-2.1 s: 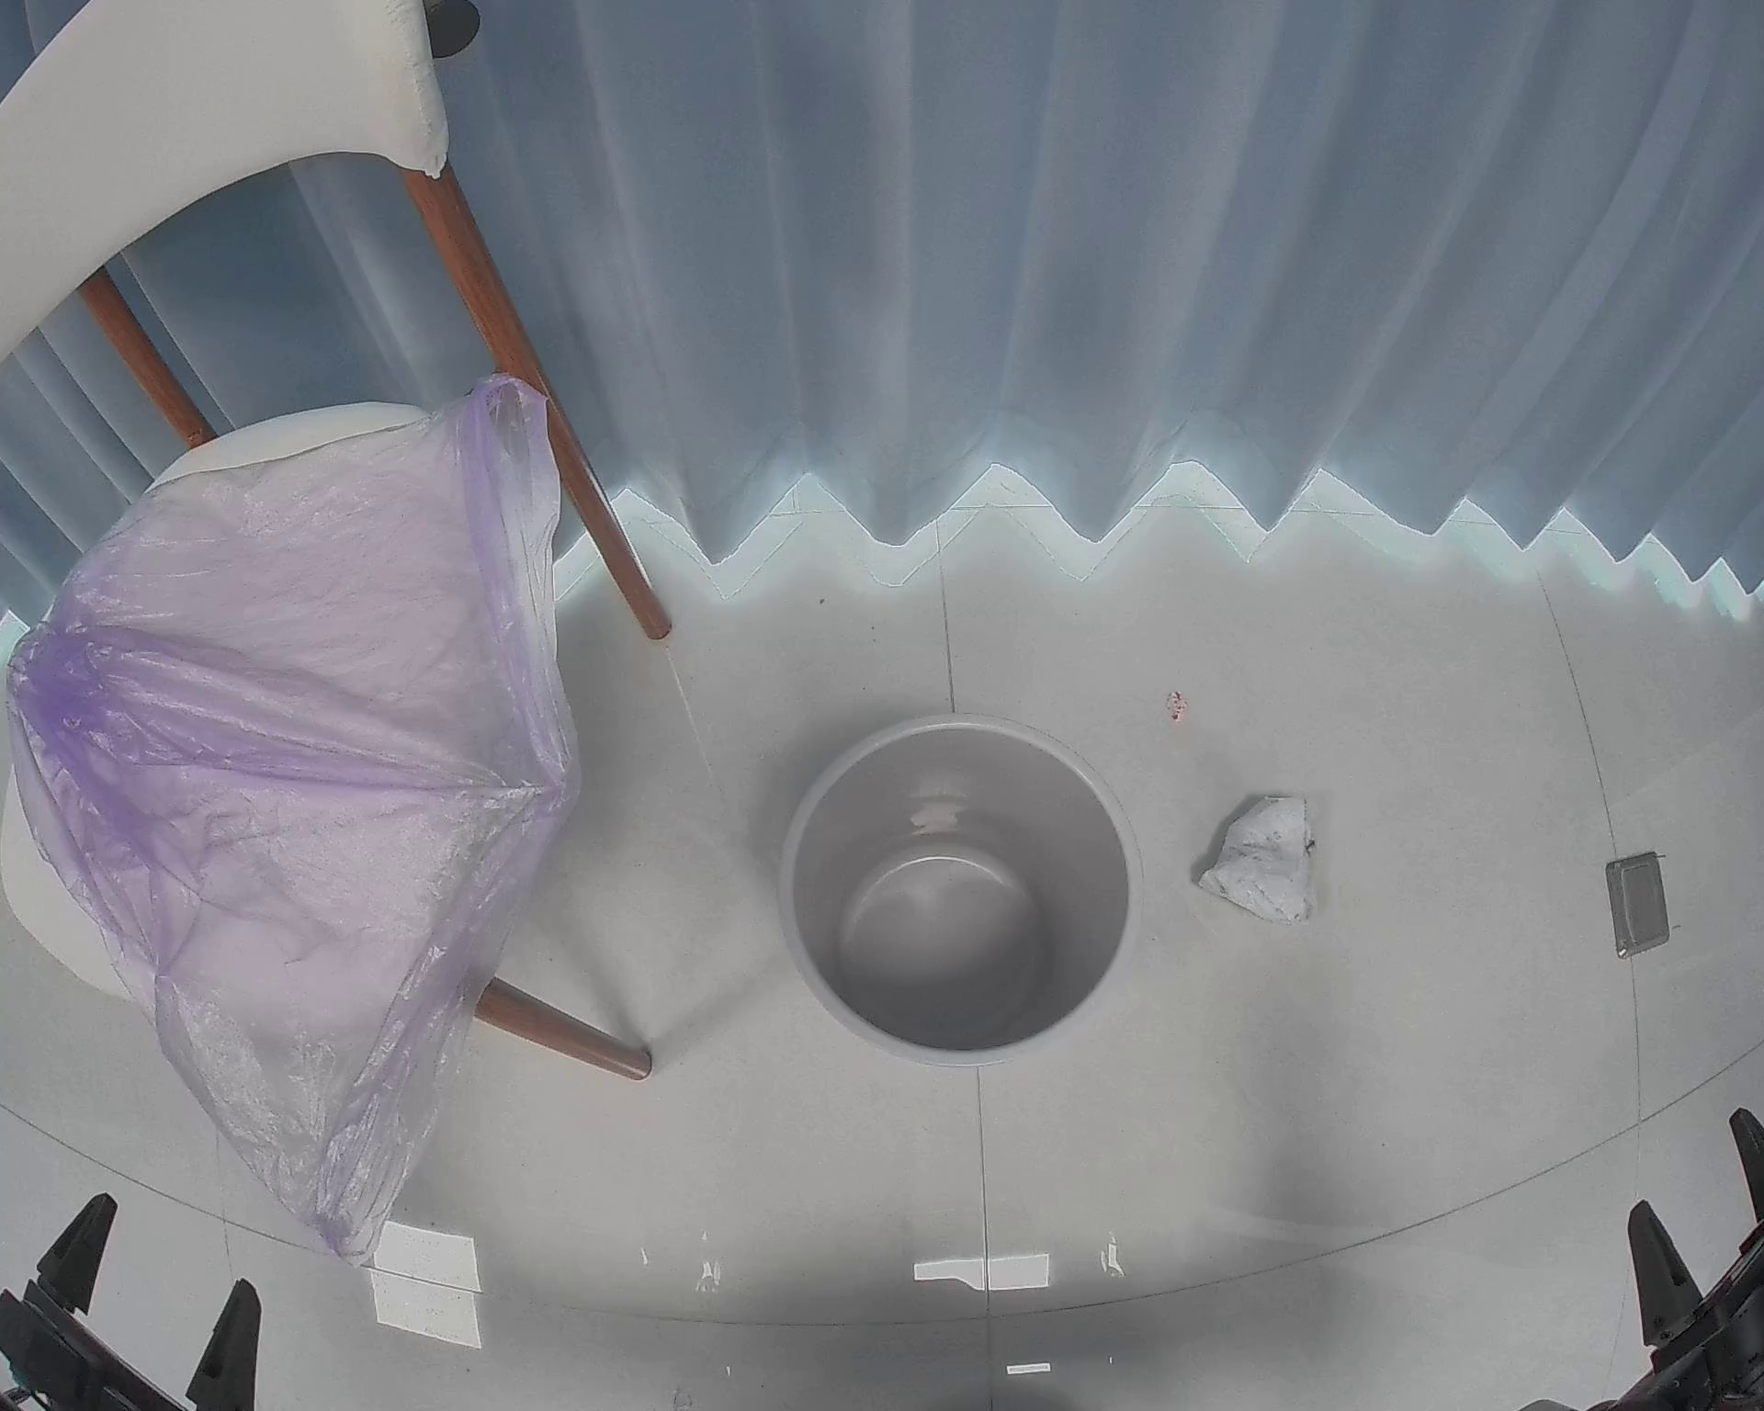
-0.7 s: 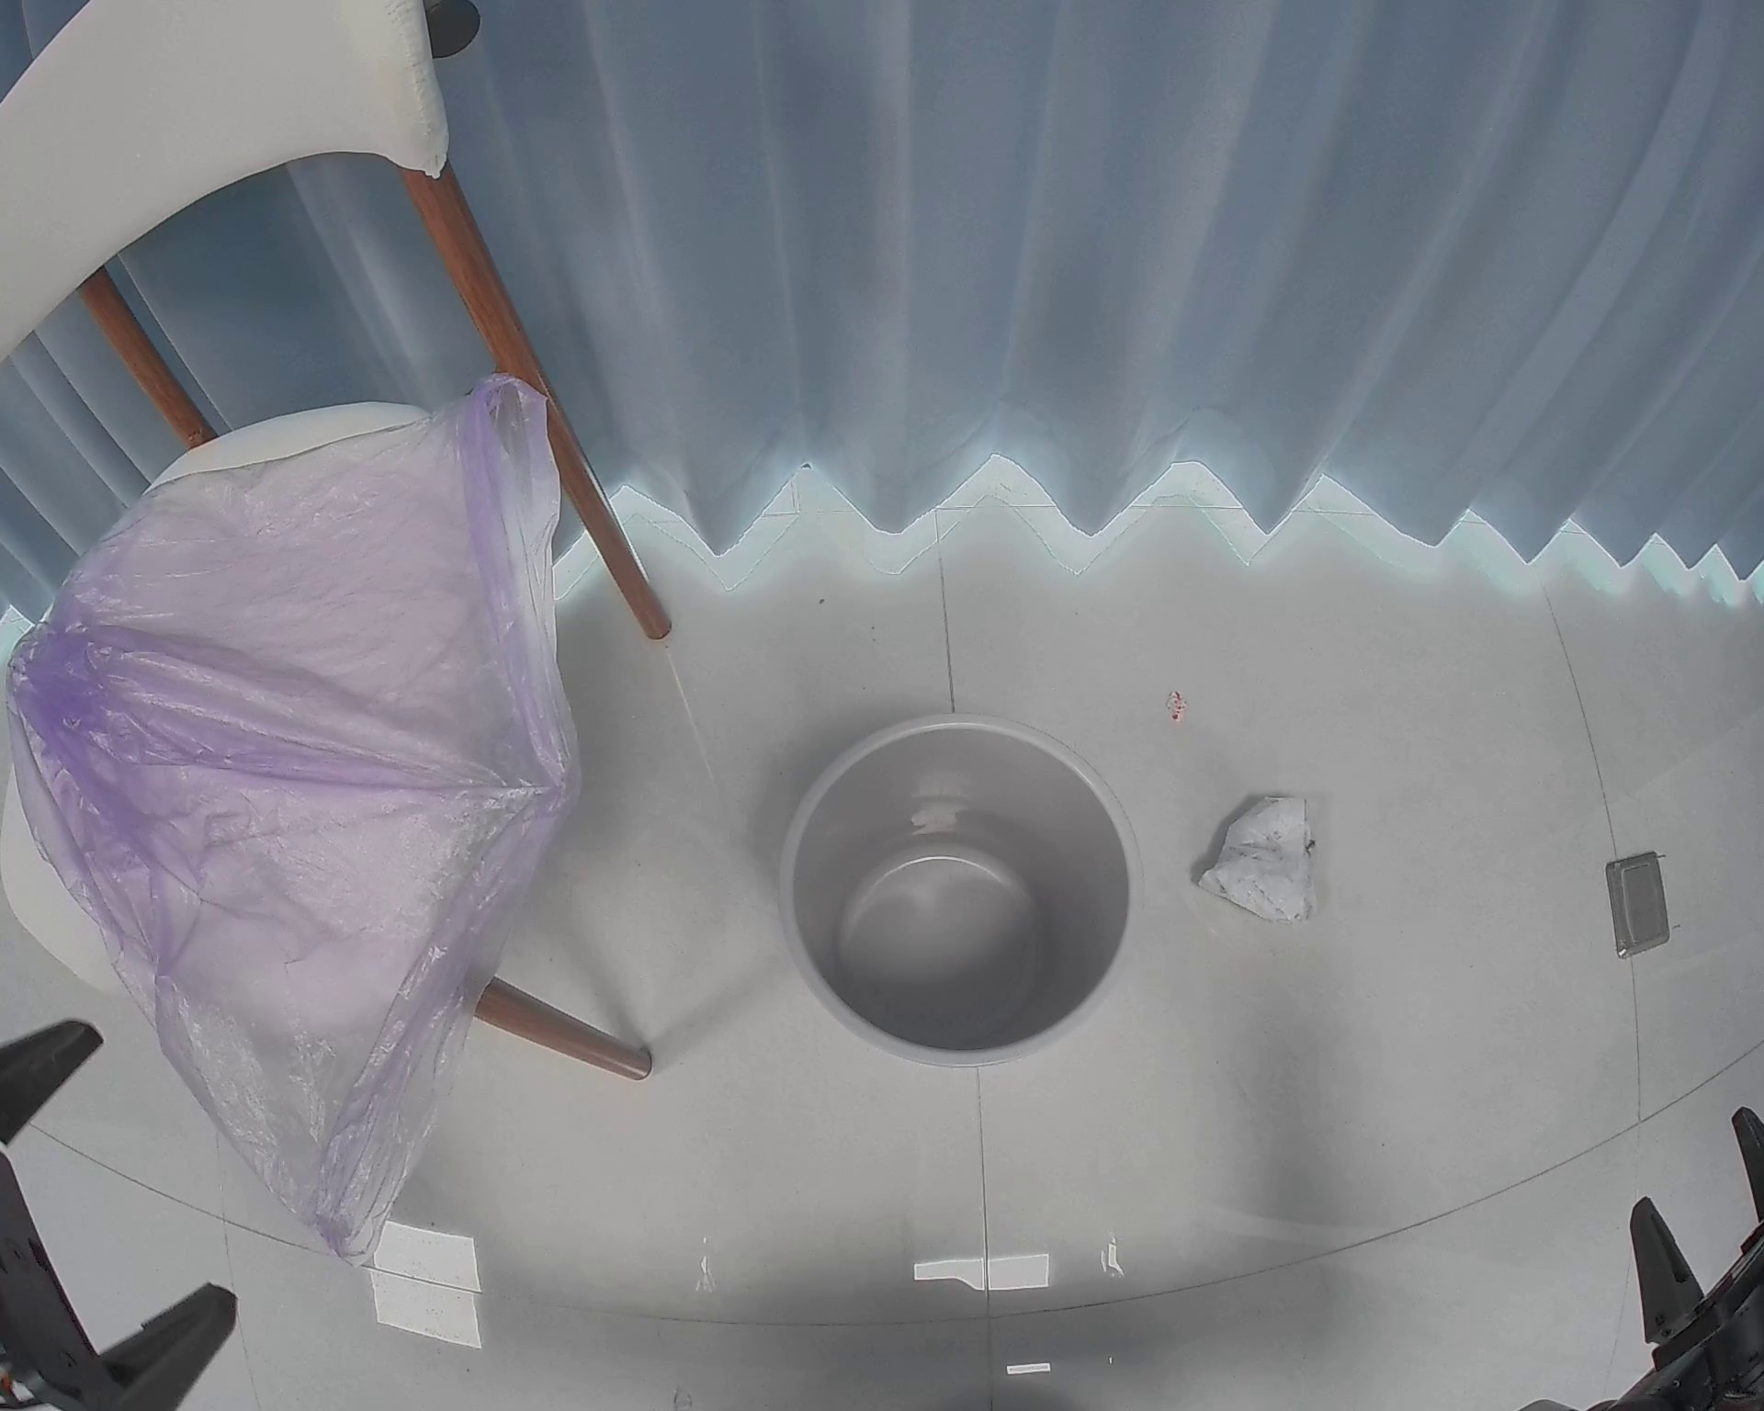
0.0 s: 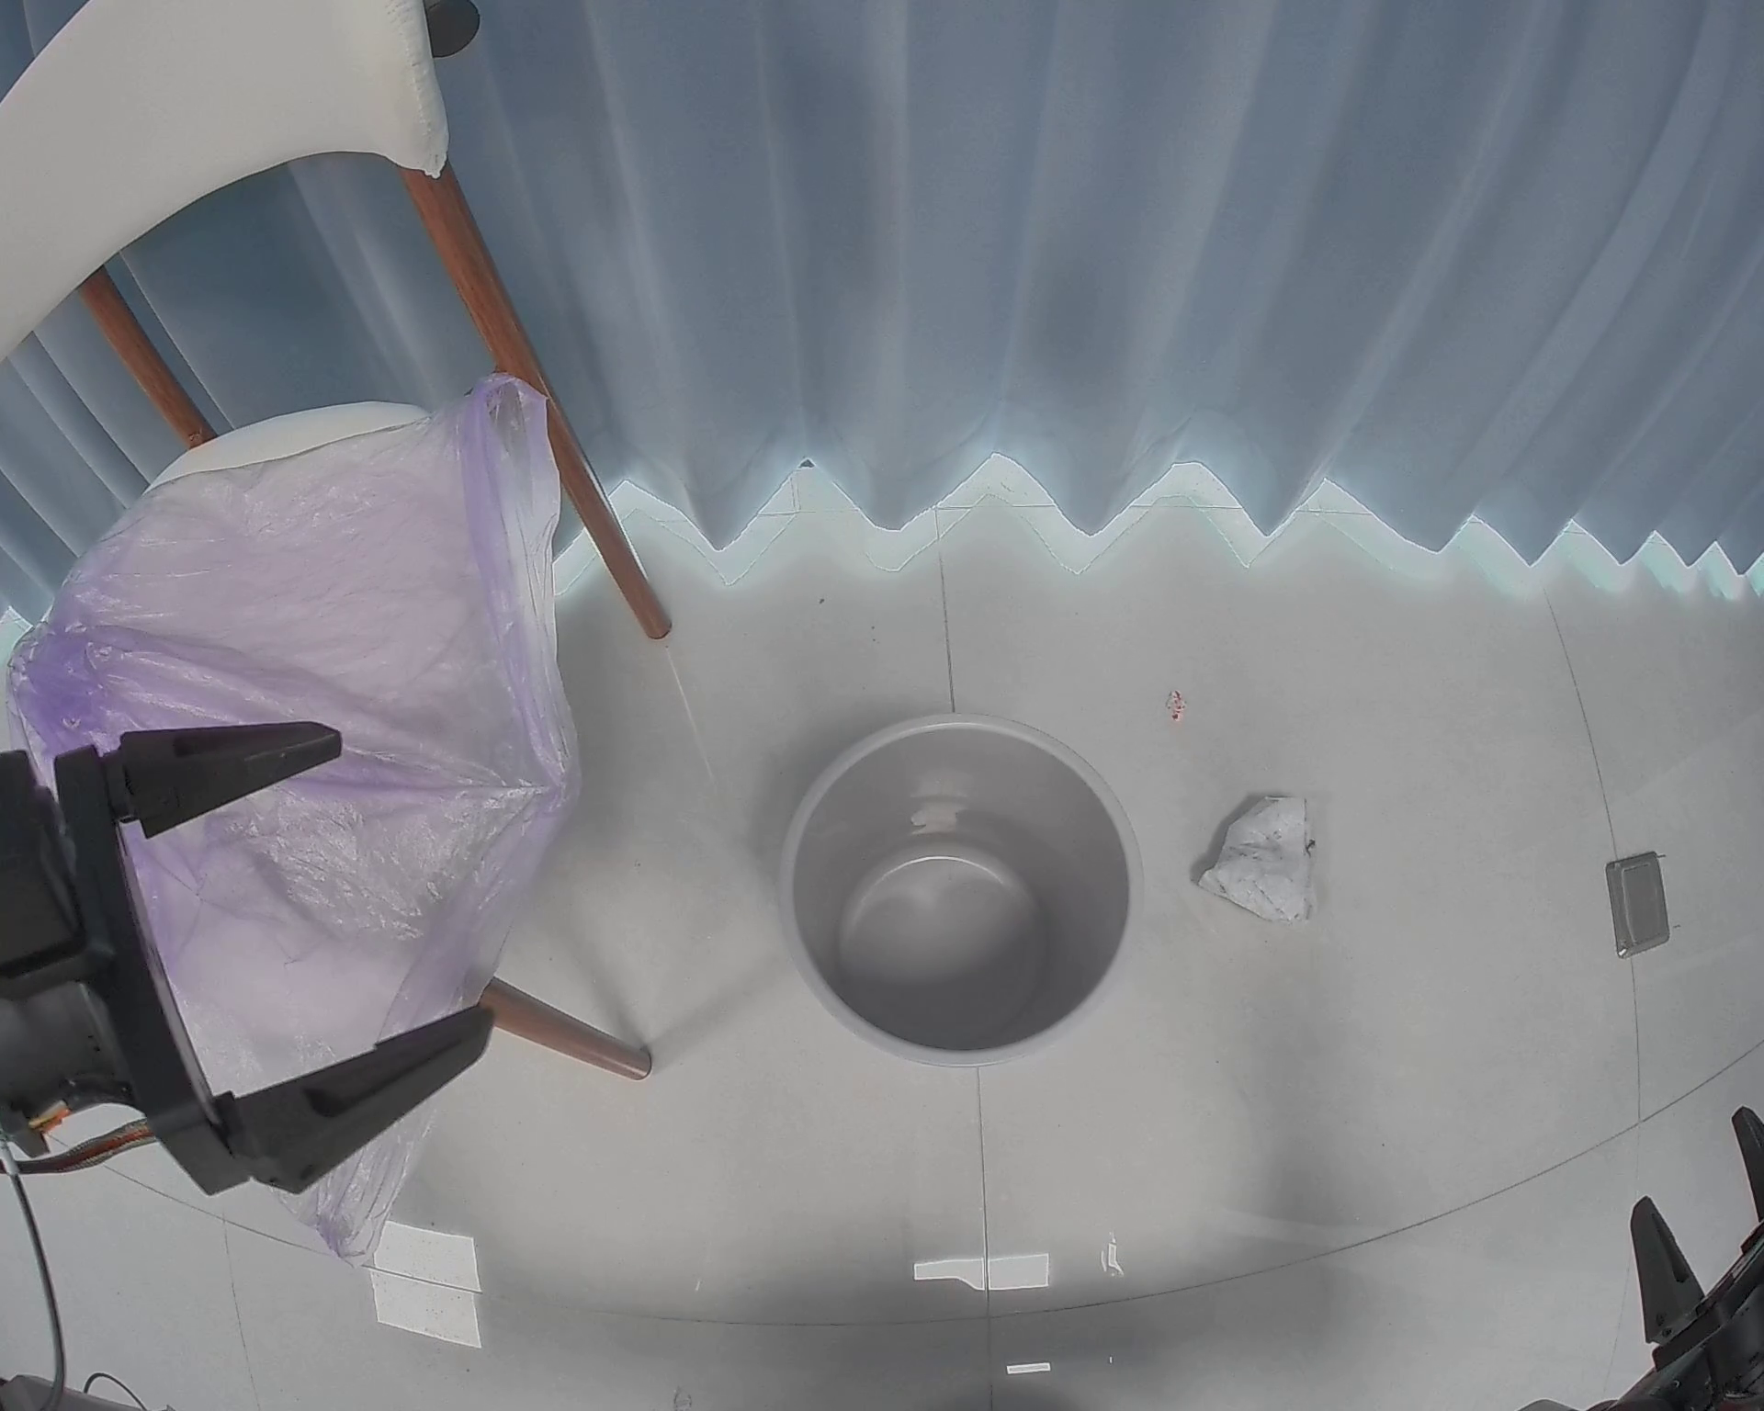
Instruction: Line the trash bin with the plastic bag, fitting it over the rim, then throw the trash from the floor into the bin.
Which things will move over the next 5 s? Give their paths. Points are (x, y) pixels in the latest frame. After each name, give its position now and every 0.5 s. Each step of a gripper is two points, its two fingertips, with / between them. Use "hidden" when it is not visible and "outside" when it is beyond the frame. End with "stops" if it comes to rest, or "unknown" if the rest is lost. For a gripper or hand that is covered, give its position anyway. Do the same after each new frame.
purple plastic bag: (303, 780) (303, 780) (303, 780) (303, 780) (303, 780) (303, 780) (314, 780) (287, 791) (320, 824) (444, 886) (590, 916)
robot's left gripper: (338, 744)/(482, 1011) (411, 727)/(621, 935) (527, 764)/(678, 960) (499, 766)/(615, 943) (516, 699)/(631, 865) (494, 672)/(604, 833) (563, 743)/(569, 752) (442, 752)/(450, 760) (453, 769)/(463, 776) (634, 732)/(647, 739) (967, 623)/(982, 629)

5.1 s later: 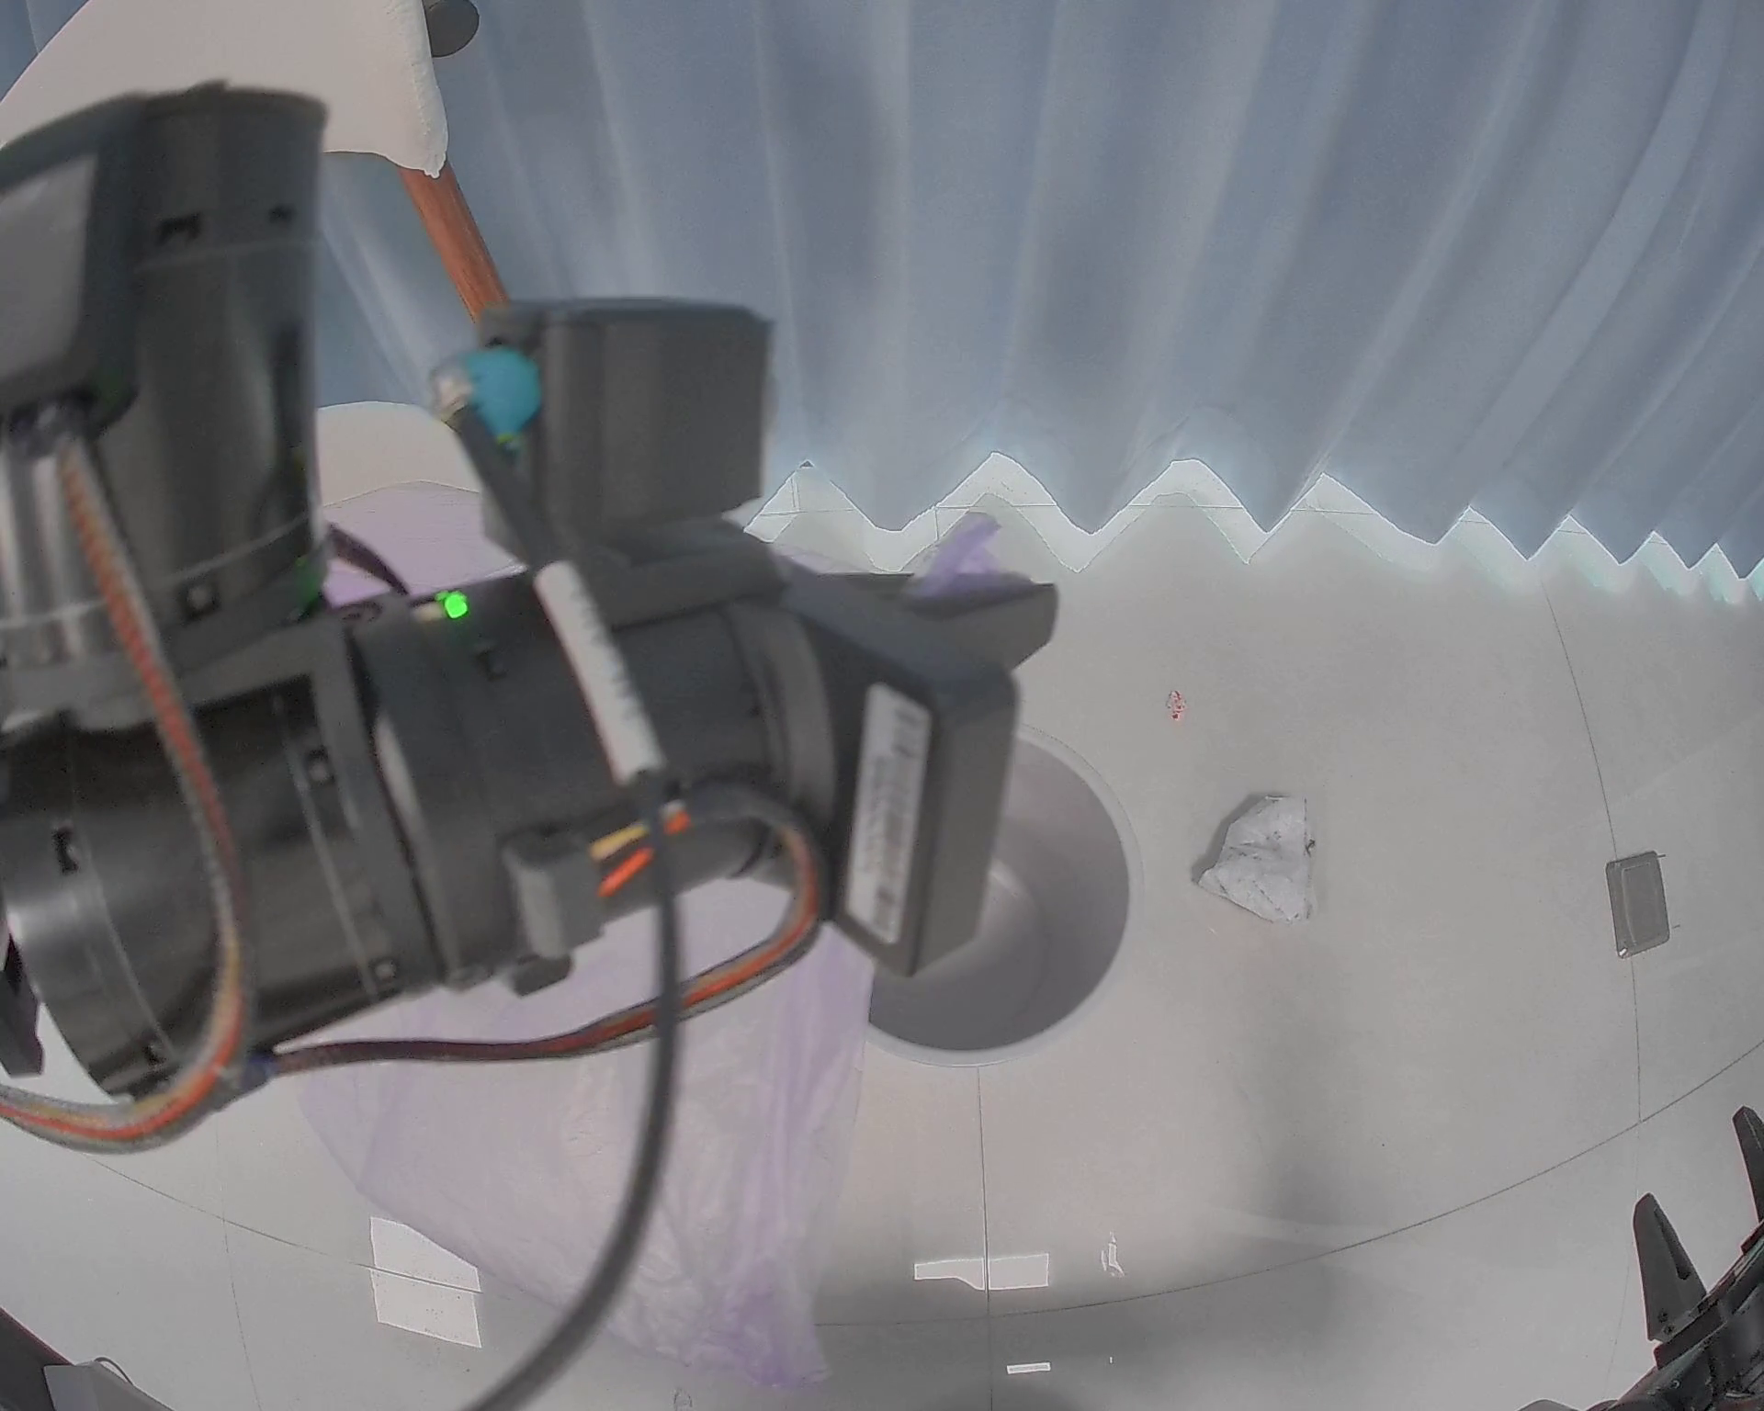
purple plastic bag: (620, 920) (827, 871) (1061, 868) (1213, 896) (1298, 871) (1184, 827) (1116, 845) (1090, 939) (1063, 1033) (1042, 1110) (1037, 1115)
grey trash bin: (959, 890) (959, 890) hidden hidden hidden (959, 890) (959, 900) (960, 949) (961, 997) (962, 1037) (962, 1042)
robot's left gripper: (1037, 601)/(1053, 608) (1334, 567)/(1349, 573) (1515, 602)/(1529, 609) (1543, 603)/(1557, 610) (1220, 742)/(1232, 749) (937, 642)/(949, 646) (791, 667)/(801, 670) (785, 701)/(794, 705) (820, 726)/(830, 729) (832, 820)/(841, 821) (830, 888)/(838, 891)

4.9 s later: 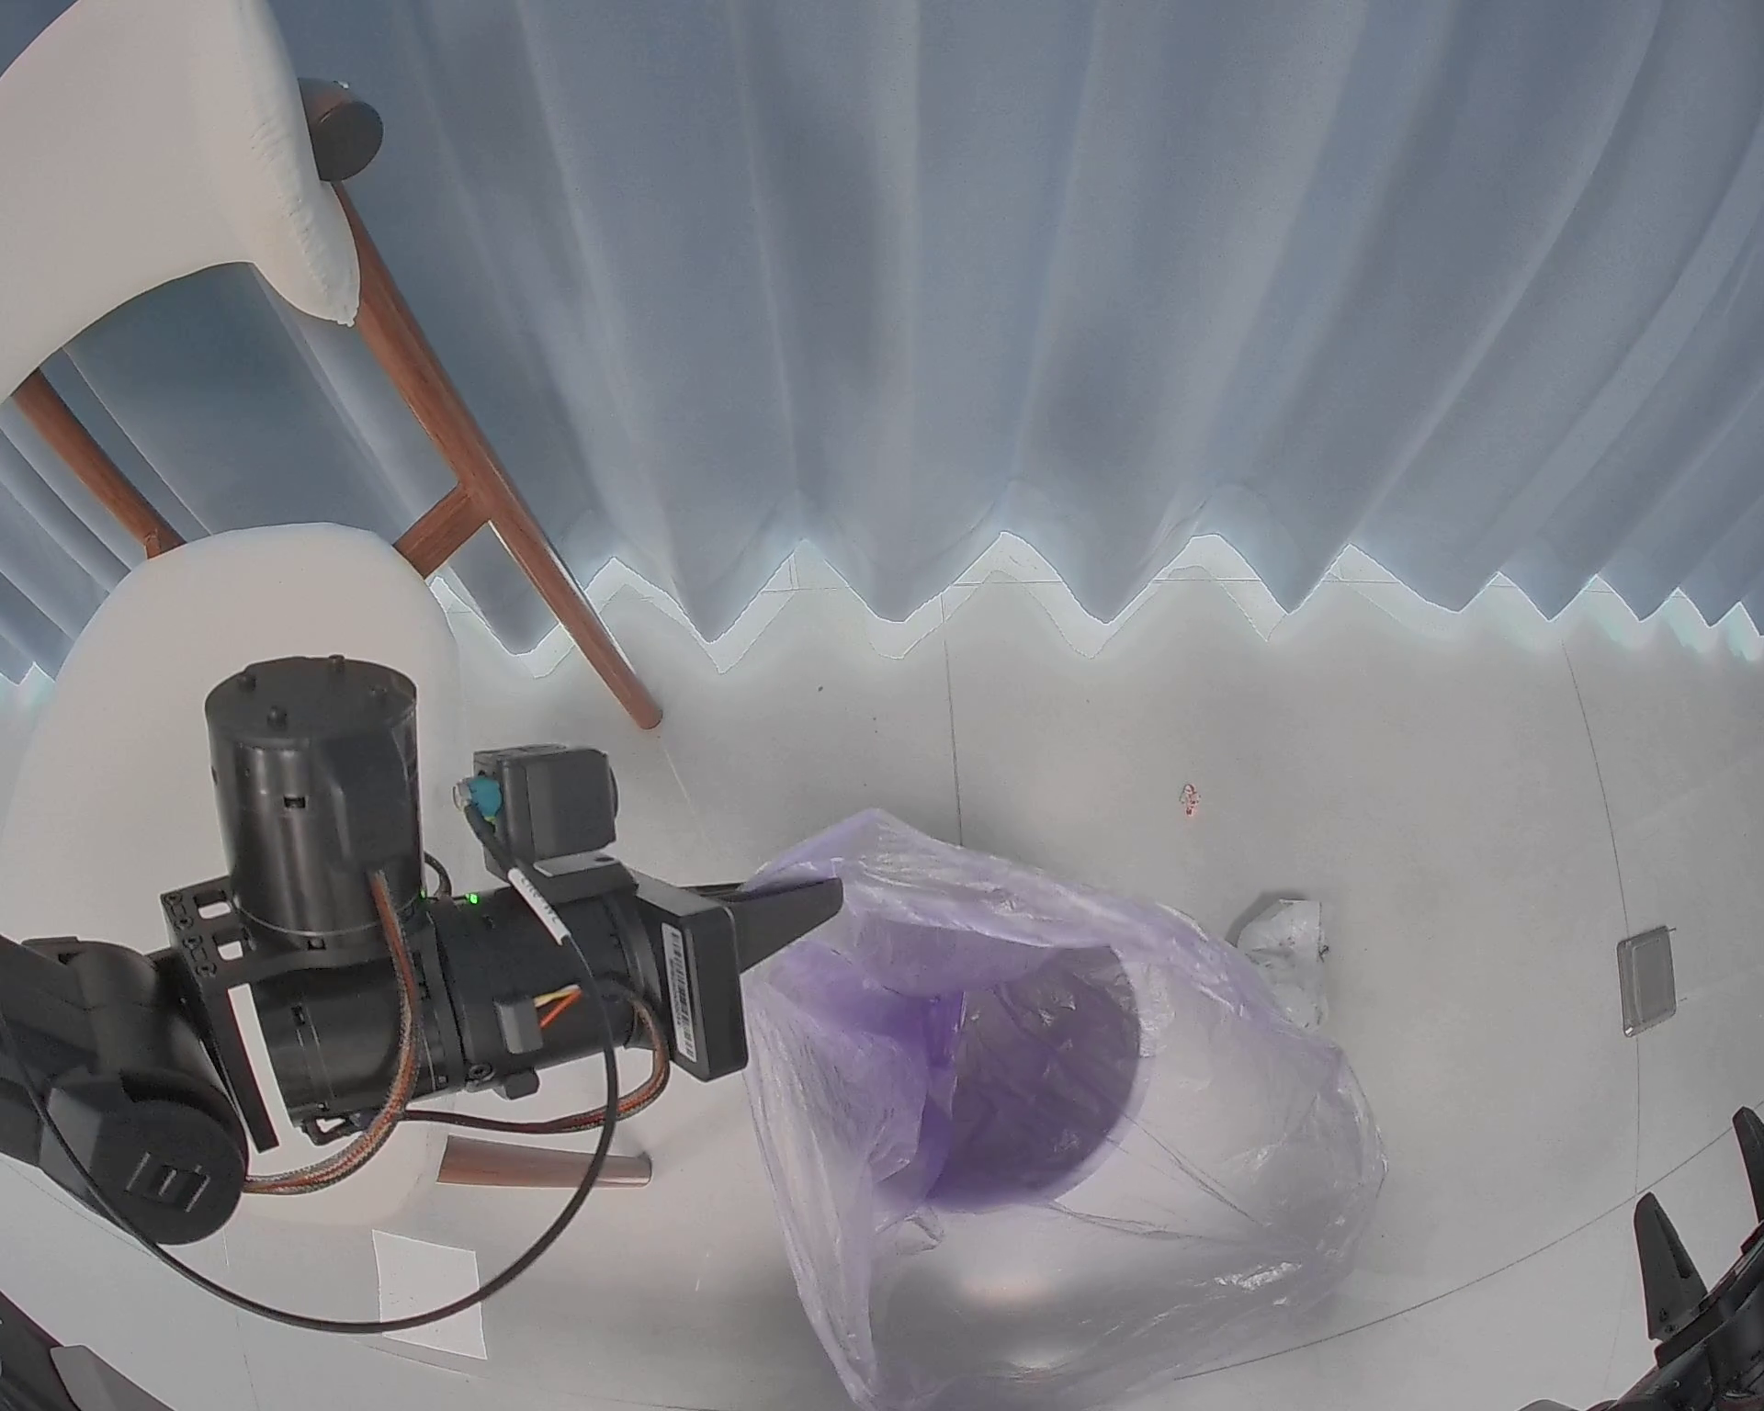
purple plastic bag: (1042, 1119) (1020, 1100) (1031, 1100) (1034, 1094) (1038, 1088) (1036, 1086) (1027, 1086) (1021, 1069) (1003, 1002) (979, 943) (973, 947)
robot's left gripper: (828, 893)/(837, 896) (796, 807)/(803, 808) (852, 841)/(860, 844) (876, 837)/(884, 841) (894, 809)/(901, 814) (888, 807)/(896, 812) (878, 806)/(886, 811) (865, 830)/(872, 835) (806, 774)/(813, 777) (766, 793)/(773, 796) (747, 826)/(753, 829)
robot's right gripper: (1641, 1209)/(1730, 1126) (1641, 1209)/(1730, 1126) (1642, 1208)/(1731, 1126) (1672, 1096)/(1716, 1042) (1421, 1177)/(1504, 1099) (1305, 1149)/(1393, 1061) (1239, 1078)/(1332, 997) (1257, 1033)/(1267, 1025) (1212, 864)/(1218, 862) (1160, 820)/(1166, 818) (1168, 854)/(1173, 853)

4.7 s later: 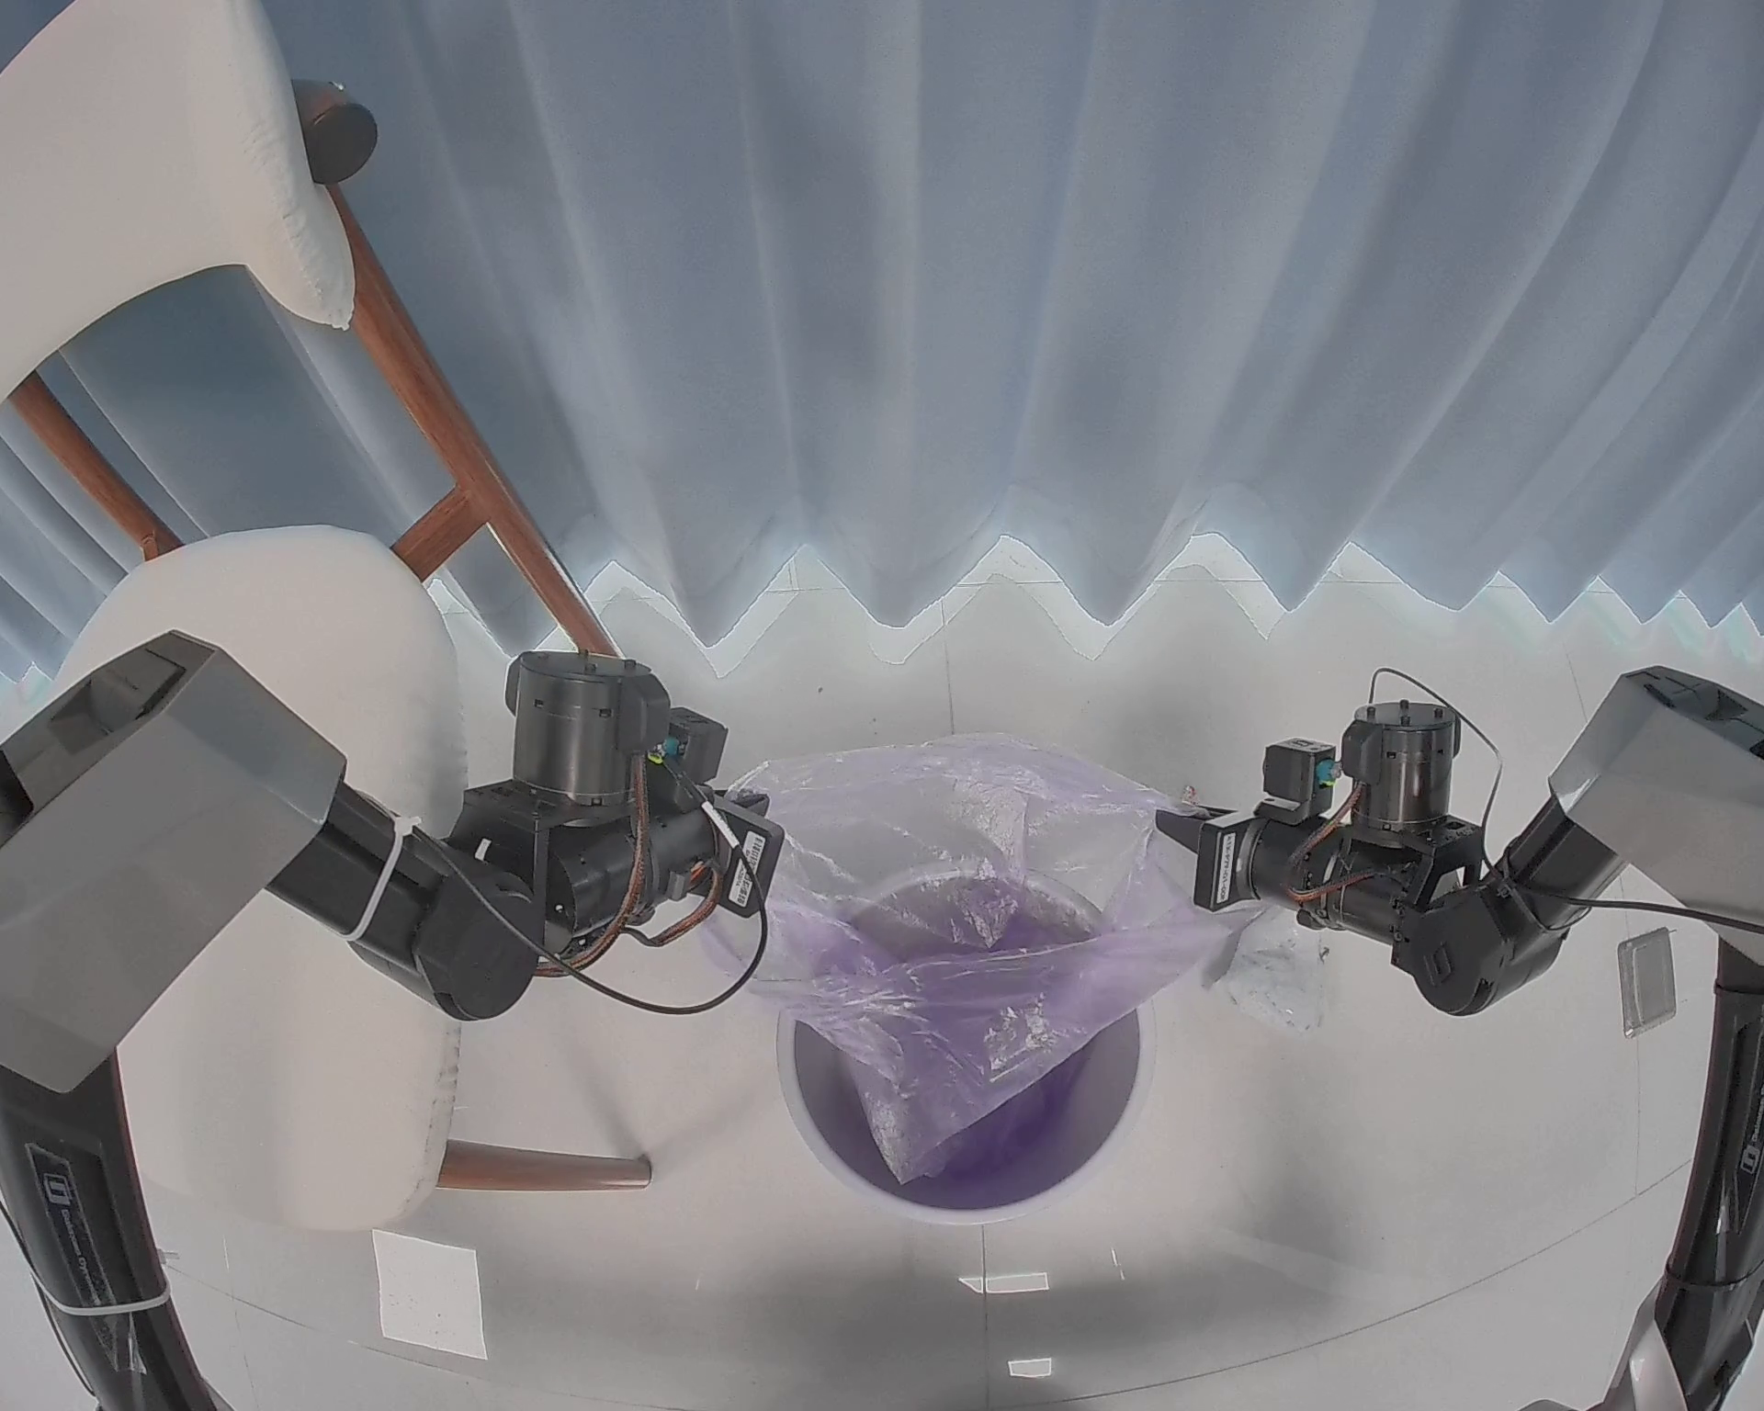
purple plastic bag: (970, 929) (976, 959) (979, 960) (983, 961) (984, 962) (984, 962) (980, 962) stops
grey trash bin: (962, 1042) (962, 1042) (962, 1042) (962, 1042) (962, 1042) (962, 1042) (962, 1042) (962, 1042) (962, 1042) (962, 1033) (962, 987)
robot's left gripper: (754, 804)/(760, 807) (761, 852)/(767, 855) (759, 888)/(768, 892) (692, 815)/(824, 878) (643, 744)/(791, 794) (621, 910)/(775, 862) (667, 999)/(805, 904) (700, 1016)/(832, 917) (785, 1010)/(802, 999) (798, 997)/(805, 993) (769, 1025)/(776, 1021)
robot's right gripper: (1162, 827)/(1167, 825) (1168, 874)/(1174, 872) (1173, 922)/(1180, 919) (1145, 874)/(1232, 875) (1215, 841)/(1297, 855) (1267, 865)/(1341, 896) (1233, 926)/(1302, 978) (1195, 916)/(1266, 971) (1197, 965)/(1229, 987) (1211, 995)/(1216, 997) (1207, 995)/(1212, 998)

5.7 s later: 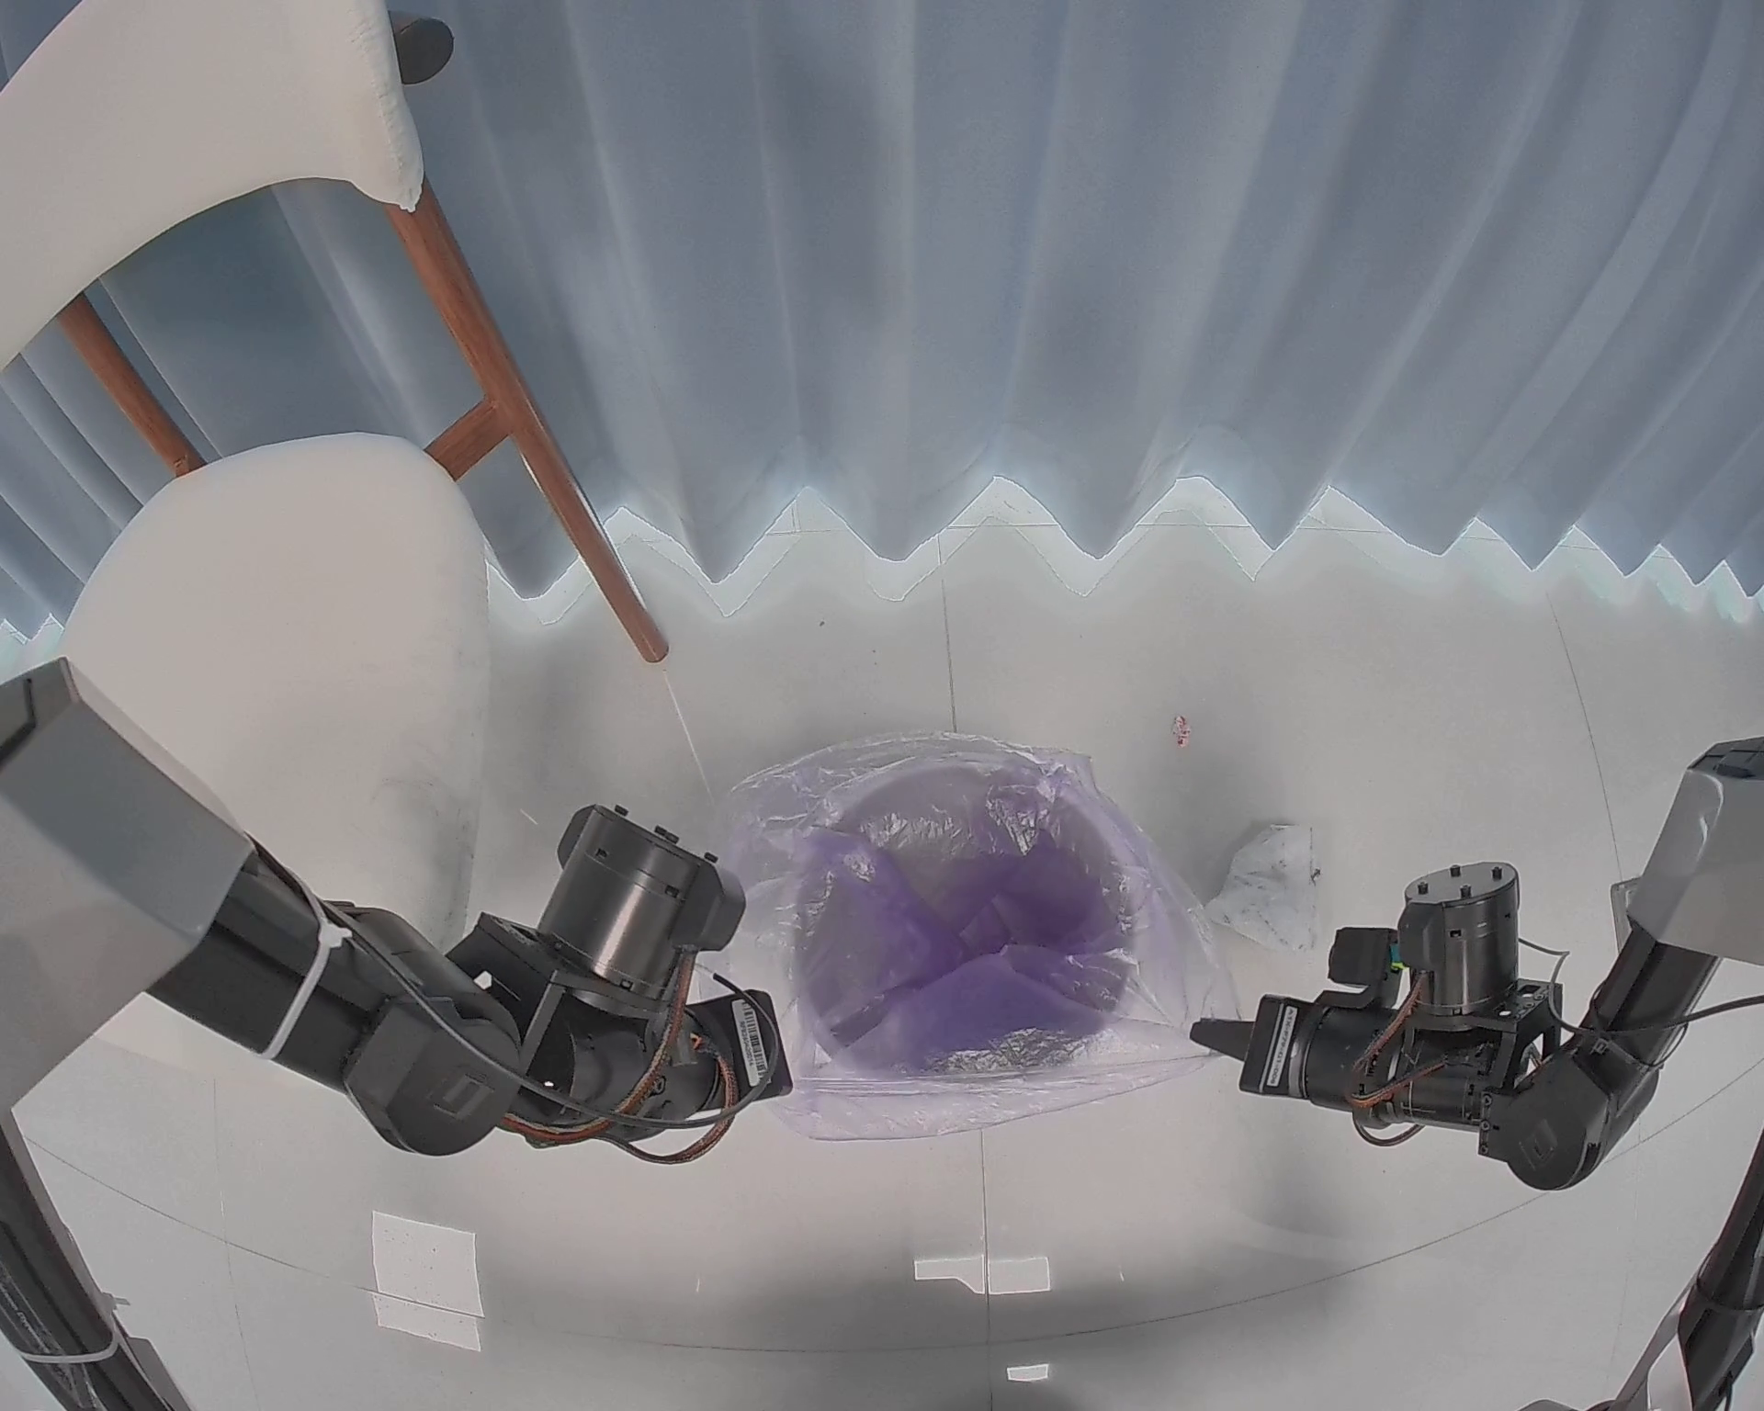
purple plastic bag: (965, 943) (961, 939) (957, 935) (952, 932) (951, 935) (952, 940) (956, 940) (956, 940) (944, 921) (908, 890) (864, 884)
grey trash bin: (962, 923) (966, 924) (969, 926) (970, 928) (970, 929) (970, 929) (970, 929) (970, 929) (953, 910) (907, 879) (860, 871)
robot's left gripper: (743, 1067)/(751, 1065) (748, 1110)/(756, 1109) (748, 1114)/(755, 1113) (752, 1093)/(759, 1092) (753, 1100)/(767, 1099) (668, 1112)/(810, 1102) (630, 1029)/(781, 1005) (641, 859)/(789, 845) (677, 886)/(818, 879) (663, 836)/(803, 821) (593, 775)/(728, 764)
robot's right gripper: (1196, 1040)/(1202, 1041) (1180, 1068)/(1185, 1069) (1165, 1042)/(1171, 1043) (1162, 1019)/(1168, 1020) (1164, 1021)/(1174, 1022) (1140, 1029)/(1239, 1041) (1199, 1008)/(1292, 1019) (1227, 1012)/(1320, 1020) (1240, 1028)/(1333, 1034) (1239, 1049)/(1334, 1053) (1232, 1064)/(1328, 1065)

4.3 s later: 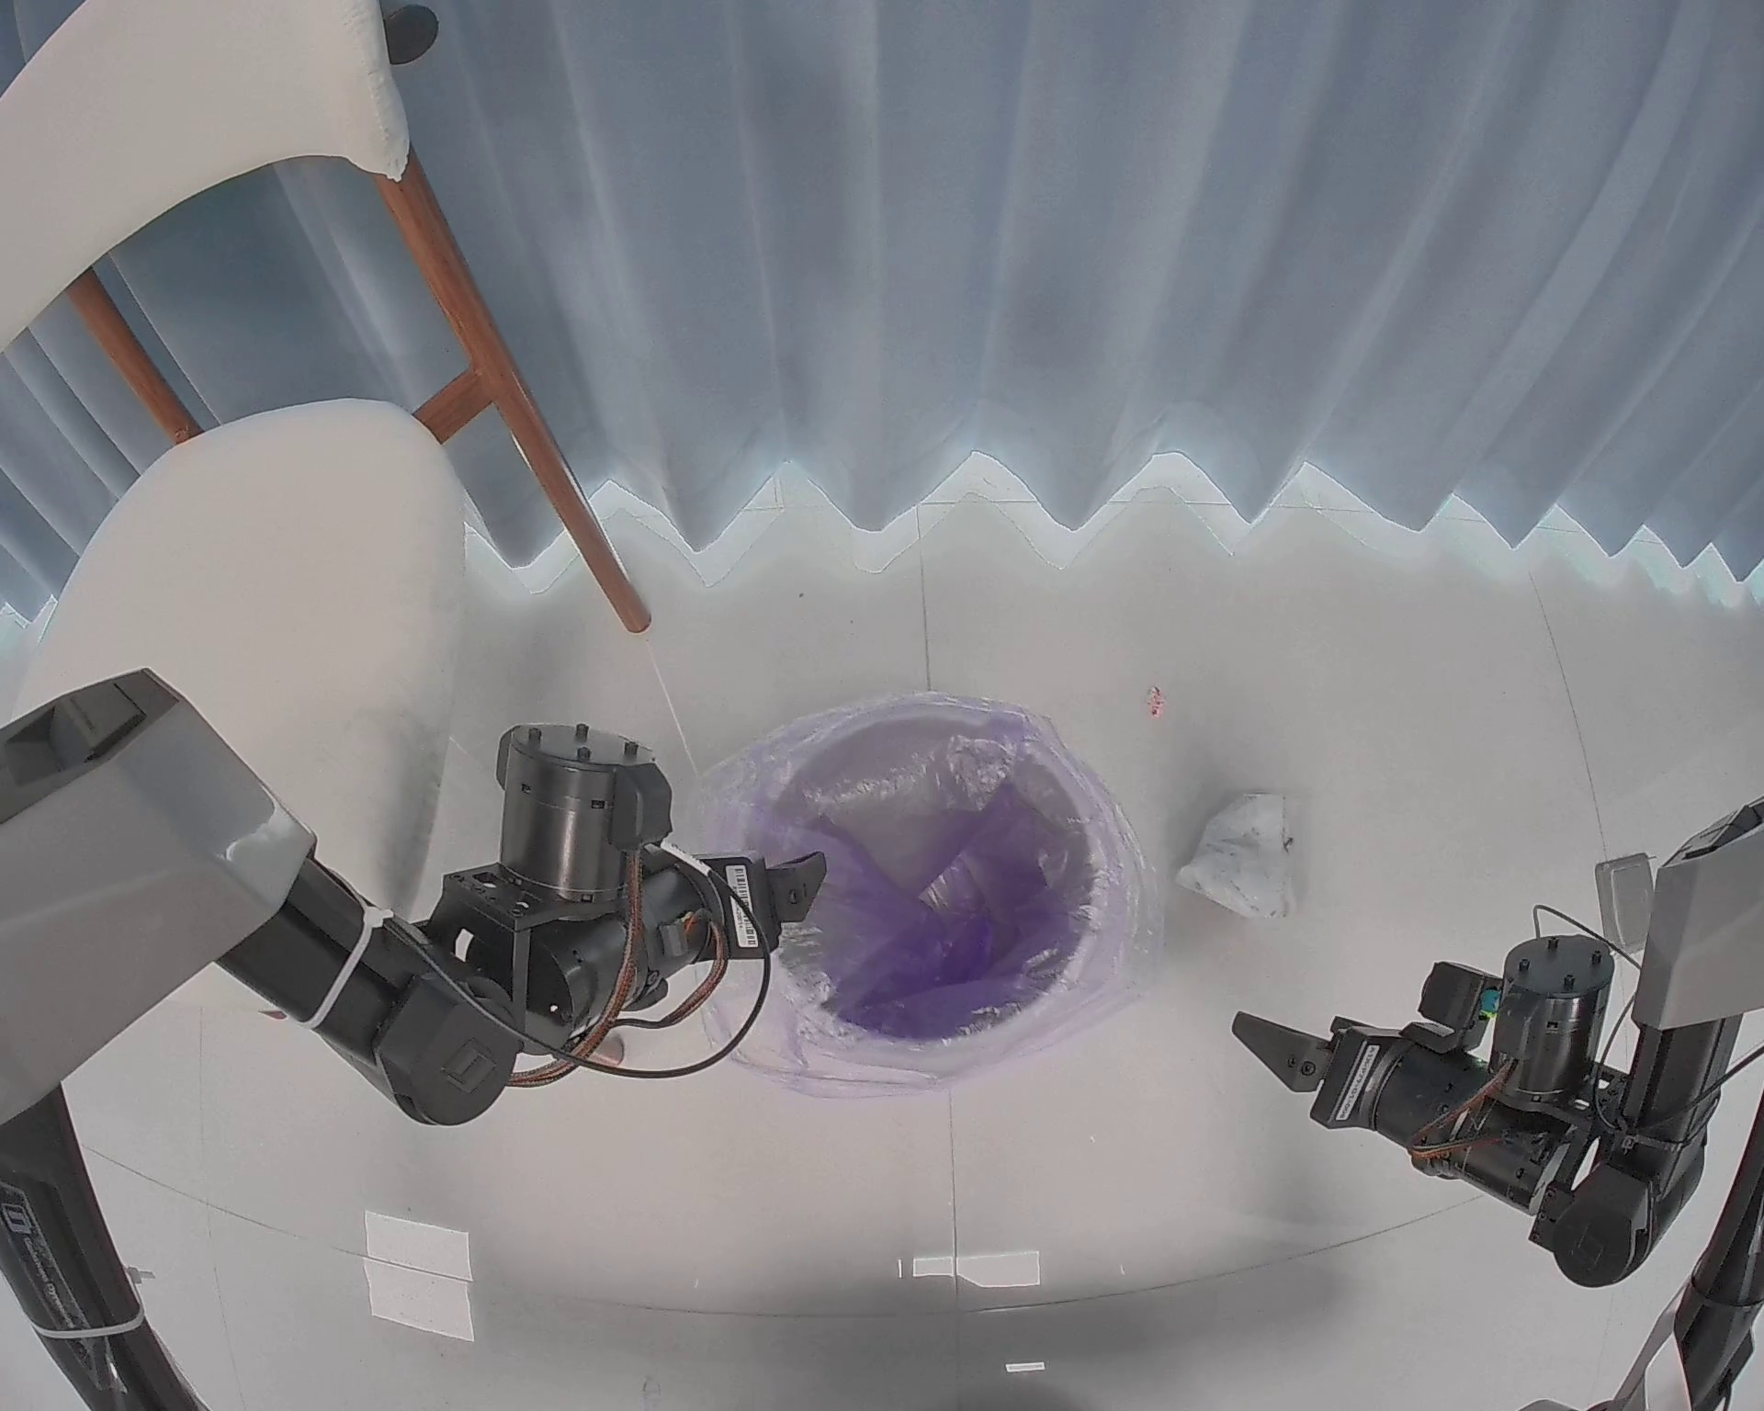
purple plastic bag: (926, 893) (882, 887) (847, 891) (857, 931) (894, 943) (939, 956) (951, 968) (950, 984) (942, 1009) (923, 1036) (912, 1033)
grey trash bin: (926, 882) (879, 874) (841, 877) (852, 917) (895, 929) (949, 938) (960, 950) (966, 963) (957, 988) (926, 1022) (915, 1022)
robot's left gripper: (675, 875)/(815, 866) (602, 778)/(736, 759) (593, 773)/(729, 761) (587, 861)/(722, 848) (694, 910)/(834, 911) (812, 969)/(958, 973) (781, 1002)/(926, 1010) (807, 1049)/(957, 1064) (815, 1086)/(970, 1102) (708, 1116)/(867, 1132) (576, 1076)/(728, 1075)
robot's right gripper: (1240, 1035)/(1333, 1041) (1233, 1062)/(1329, 1063) (1228, 1068)/(1325, 1068) (1229, 1078)/(1326, 1077) stops

